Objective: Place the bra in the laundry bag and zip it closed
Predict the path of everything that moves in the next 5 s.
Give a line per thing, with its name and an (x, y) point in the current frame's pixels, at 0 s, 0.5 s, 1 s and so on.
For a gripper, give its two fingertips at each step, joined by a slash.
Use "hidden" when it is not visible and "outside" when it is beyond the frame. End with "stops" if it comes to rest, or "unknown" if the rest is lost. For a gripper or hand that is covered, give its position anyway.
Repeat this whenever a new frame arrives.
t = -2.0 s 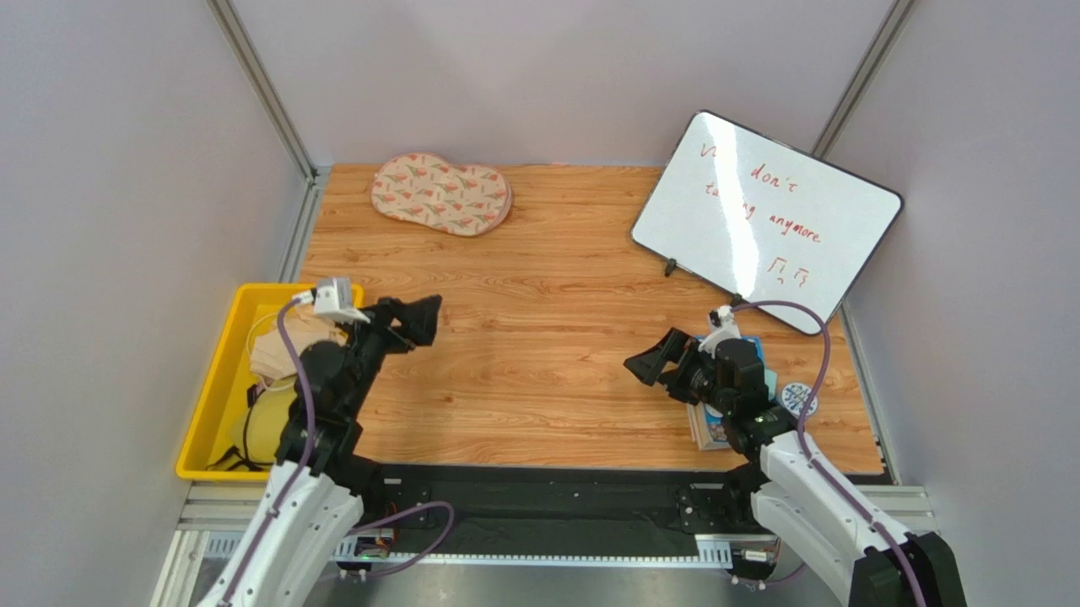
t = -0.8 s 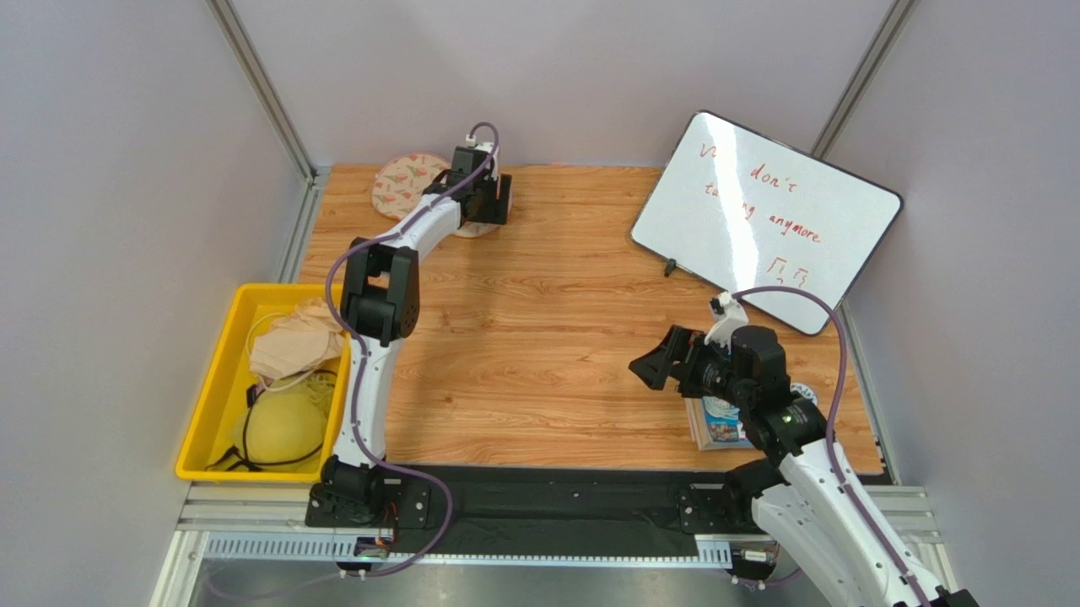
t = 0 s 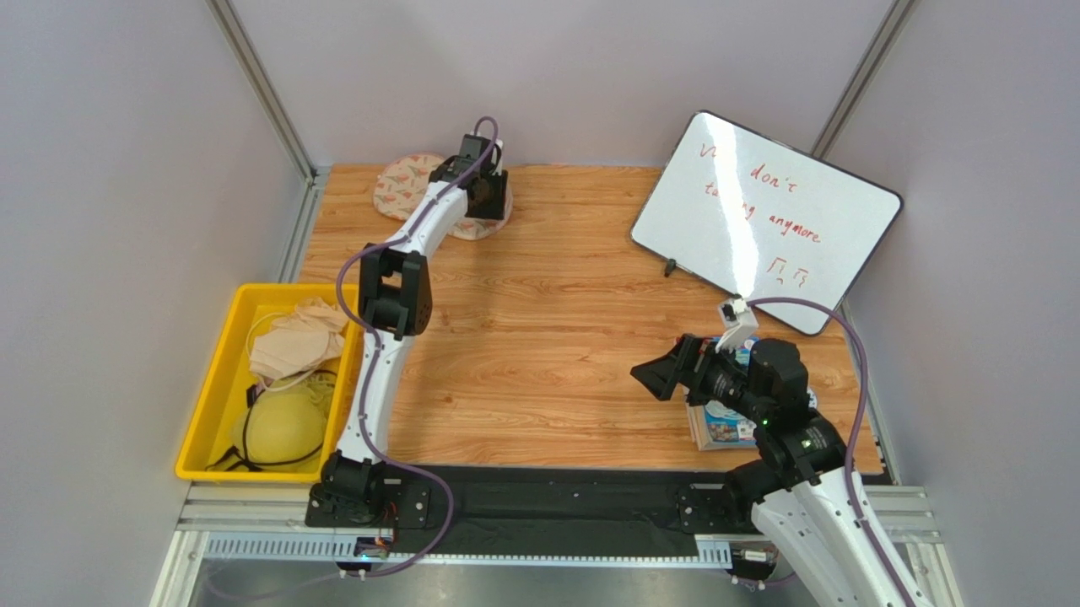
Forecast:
pink mesh laundry bag: (442, 196) (444, 207) (507, 299) (519, 331) (513, 340) (511, 344) (511, 344) (511, 346) (505, 352) (497, 349) (496, 343)
robot's left gripper: (487, 216)/(501, 216) (483, 235)/(483, 235) (520, 312)/(520, 312) (486, 346)/(486, 346) (479, 360)/(494, 360) (491, 340)/(522, 342) (471, 344)/(504, 344) (491, 339)/(491, 339) (459, 344)/(459, 344) (432, 365)/(432, 365) (394, 389)/(394, 389)
robot's right gripper: (631, 371)/(664, 371) (625, 369)/(659, 373) (586, 333)/(618, 337) (559, 359)/(590, 359) (504, 346)/(534, 341) (501, 346)/(531, 343) (503, 352)/(532, 349) (506, 349)/(535, 347) (535, 350)/(562, 346) (545, 336)/(545, 336) (574, 333)/(574, 333)

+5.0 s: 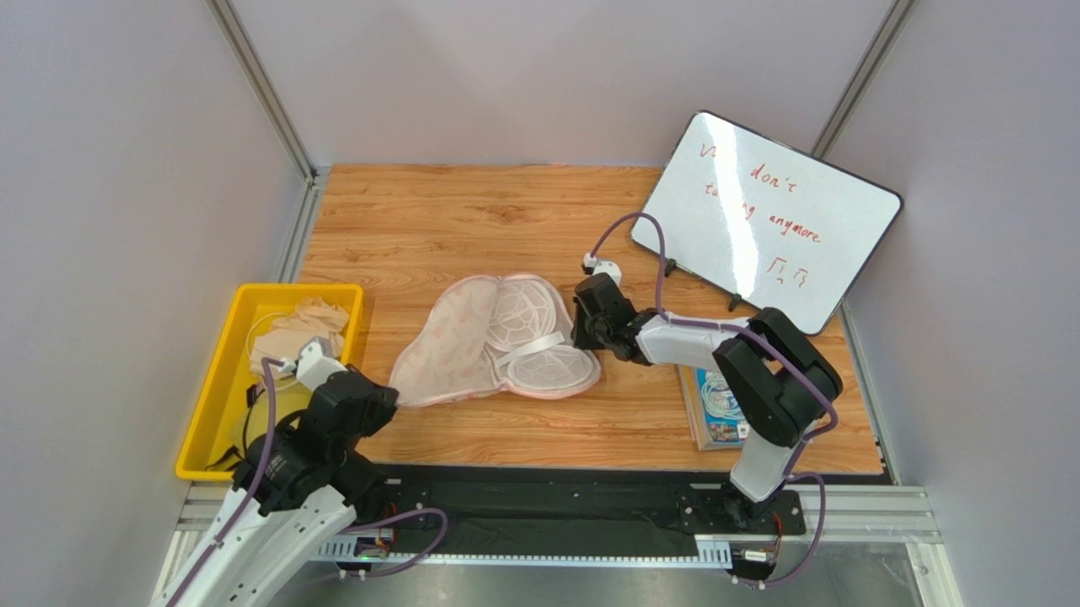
pink mesh laundry bag: (496, 342) (518, 366) (520, 373) (523, 379) (528, 386) (534, 386) (527, 386) (515, 382) (508, 376) (507, 358) (486, 319)
robot's left gripper: (393, 390)/(393, 390) (414, 359)/(446, 352) (491, 268)/(530, 277) (528, 261)/(555, 275) (545, 301)/(545, 301) (547, 298)/(547, 298) (545, 314)/(545, 314) (542, 308)/(542, 308) (509, 290)/(509, 290) (467, 283)/(467, 283) (427, 265)/(454, 267)
robot's right gripper: (576, 335)/(576, 335) (575, 348)/(575, 348) (576, 357)/(576, 357) (577, 366)/(577, 366) (580, 368)/(582, 366) (568, 322)/(602, 309) (564, 317)/(578, 310) (564, 317)/(564, 317) (579, 317)/(579, 317) (589, 303)/(589, 303) (564, 267)/(564, 267)

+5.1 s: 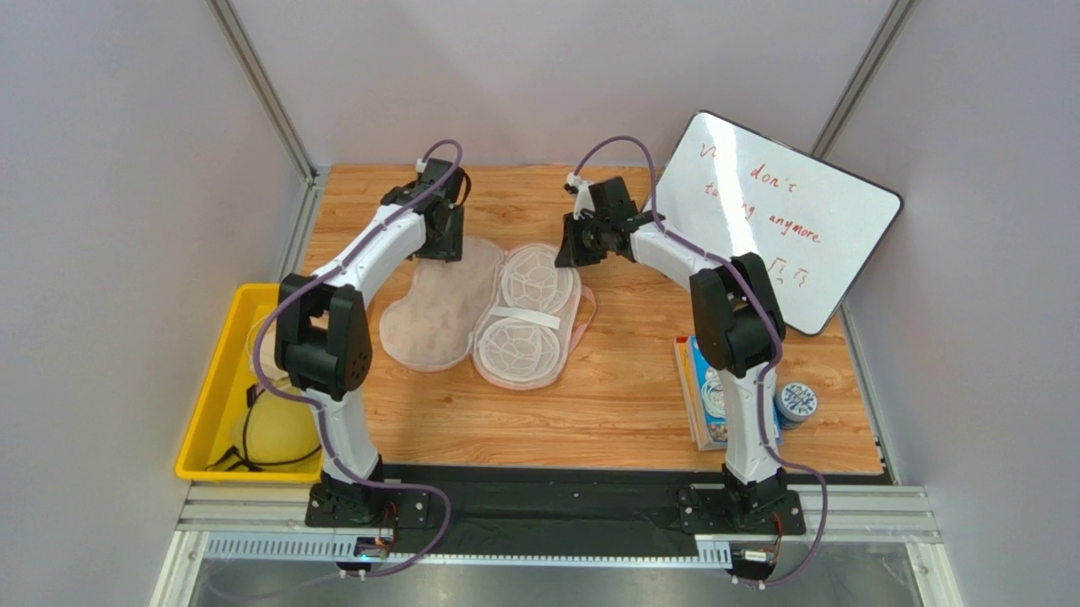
robot's left gripper: (414, 257)/(446, 259) (379, 276)/(415, 270) (343, 330)/(377, 311) (277, 384)/(298, 356) (277, 405)/(292, 382) (284, 420)/(300, 391) (285, 432)/(294, 410) (273, 407)/(273, 407) (277, 375)/(281, 366) (317, 402)/(324, 387) (306, 411)/(315, 393)
robot's right gripper: (562, 264)/(562, 264) (555, 263)/(585, 259) (543, 290)/(585, 288) (542, 331)/(585, 327) (541, 340)/(583, 335) (541, 341)/(583, 335) (541, 343)/(582, 337) (540, 344)/(581, 338) (537, 350)/(578, 344) stops

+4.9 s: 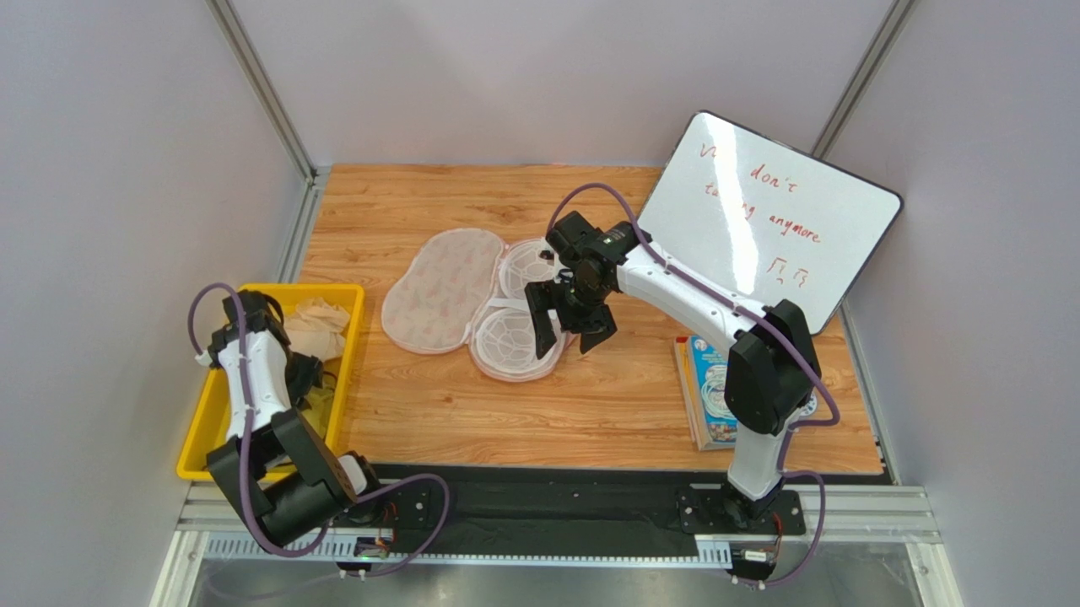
yellow bra: (283, 425) (283, 422) (290, 383) (240, 343) (283, 307) (299, 301) (305, 329) stops
robot's left gripper: (308, 407)/(317, 390) (312, 408)/(316, 400) (271, 357)/(271, 357) (203, 288)/(203, 288) (211, 239)/(211, 239) (274, 259)/(274, 259) (296, 310)/(296, 310) (275, 347)/(297, 323) (324, 430)/(327, 400) (317, 425)/(317, 406) (263, 376)/(263, 376)
robot's right gripper: (540, 356)/(581, 351) (540, 357)/(581, 351) (538, 359)/(579, 353) (534, 369)/(574, 362) (529, 379)/(571, 369) (534, 379)/(575, 369) (533, 379)/(575, 369) (530, 384)/(571, 374) (525, 393)/(566, 383) stops

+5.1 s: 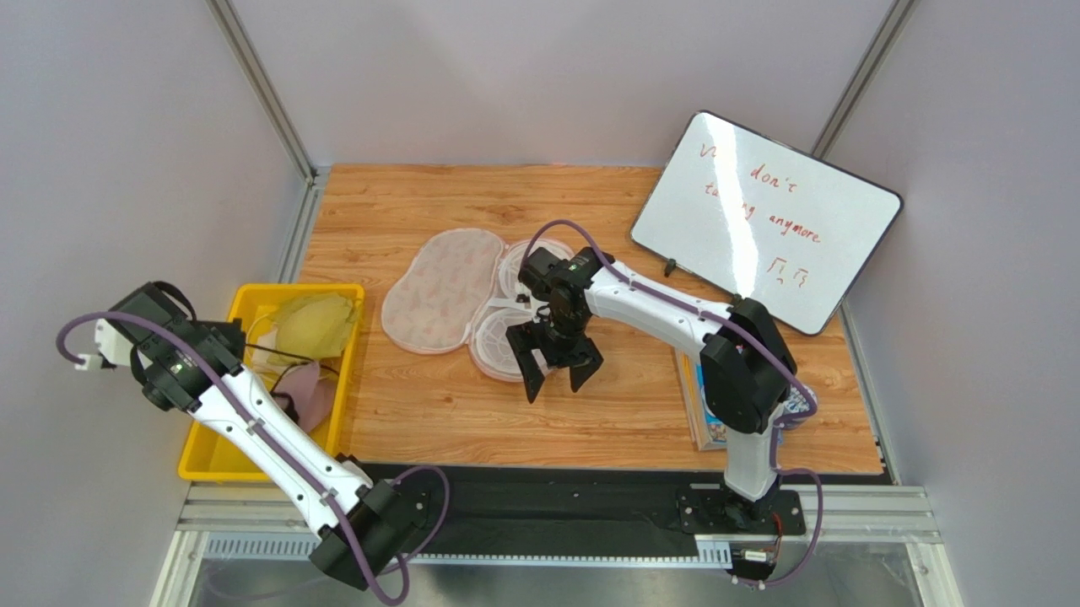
pink bra with black straps: (299, 395) (297, 333) (451, 289) (506, 351) (537, 369) (528, 375) (519, 378) (518, 382) (528, 409) (532, 430) (532, 430)
robot's left gripper: (237, 343)/(237, 343) (260, 209)/(260, 209) (395, 175)/(395, 175) (500, 244)/(500, 244) (513, 317)/(513, 317) (453, 376)/(473, 371) (449, 359)/(467, 353) (449, 351)/(468, 346) (454, 368)/(473, 360) (451, 378)/(469, 371) (445, 394)/(462, 386)
robot's right gripper: (532, 401)/(572, 390) (534, 396)/(575, 385) (545, 361)/(589, 351) (558, 384)/(596, 379) (538, 390)/(572, 380) (550, 383)/(586, 371) (549, 369)/(576, 366) (566, 378)/(566, 378) (585, 437)/(589, 439) (560, 416)/(598, 415) (537, 376)/(554, 373)

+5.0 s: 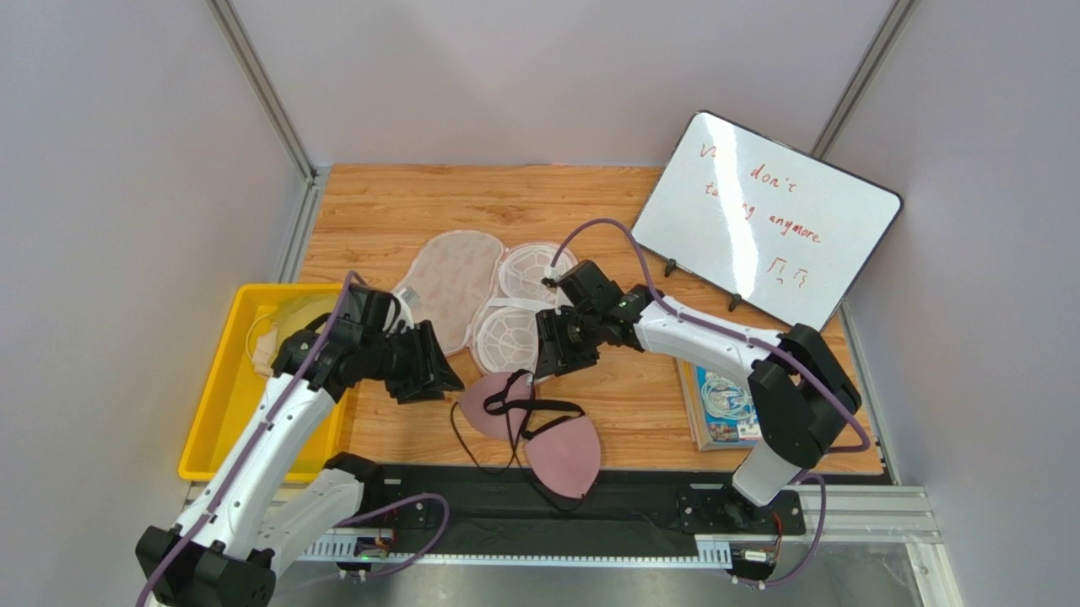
pink bra with black straps: (532, 430) (531, 430) (531, 417) (533, 376) (514, 348) (494, 372) (505, 401) (494, 415) (478, 416) stops
robot's left gripper: (445, 394)/(462, 386) (442, 402)/(460, 394) (438, 404)/(456, 396) (436, 348)/(454, 342) (434, 329)/(454, 327) (452, 321)/(464, 341) (480, 349)/(481, 366) (470, 395)/(468, 407) (465, 396)/(465, 396) stops
robot's right gripper: (537, 376)/(554, 373) (520, 388)/(531, 387) (518, 390)/(518, 390) (511, 341)/(511, 341) (491, 298)/(491, 298) (501, 347)/(501, 347) (507, 374)/(507, 374) (503, 371)/(503, 371) (520, 374)/(516, 357) (523, 396)/(514, 363) (489, 381)/(488, 378)

